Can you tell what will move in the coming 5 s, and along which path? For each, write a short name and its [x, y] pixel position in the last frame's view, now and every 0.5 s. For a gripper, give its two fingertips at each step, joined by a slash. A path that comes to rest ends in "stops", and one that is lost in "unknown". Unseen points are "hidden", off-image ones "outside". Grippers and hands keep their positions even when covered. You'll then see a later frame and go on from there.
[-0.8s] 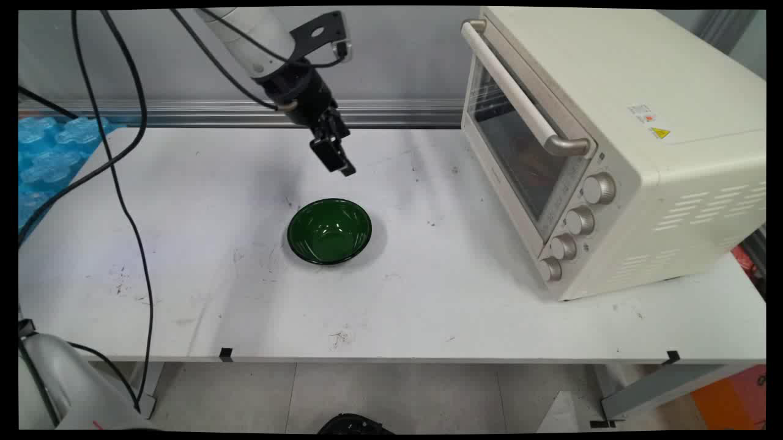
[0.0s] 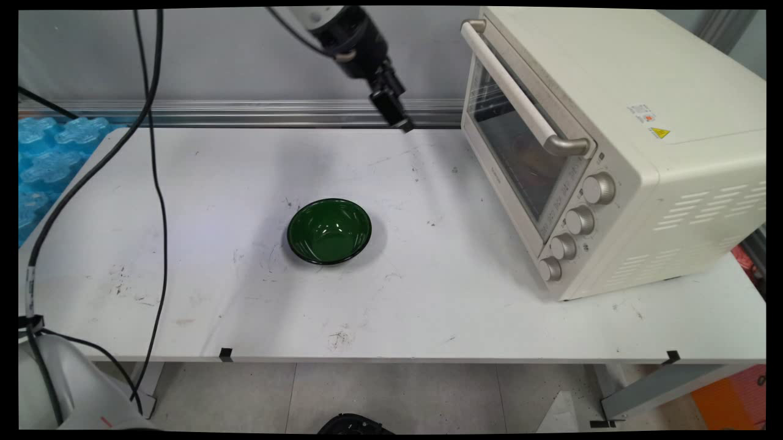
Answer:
oven door with handle: [522, 134] [522, 134] [522, 134] [522, 134] [522, 134] [522, 134] [521, 135] [513, 139] [500, 144] [485, 153] [471, 163]
black robot gripper: [406, 130]/[410, 125] [444, 94]/[447, 89] [480, 61]/[483, 56] [509, 48]/[512, 43] [524, 50]/[526, 45] [524, 62]/[526, 57] [518, 78]/[520, 73] [505, 92]/[507, 87] [481, 107]/[484, 102] [452, 117]/[456, 112] [427, 126]/[431, 122]

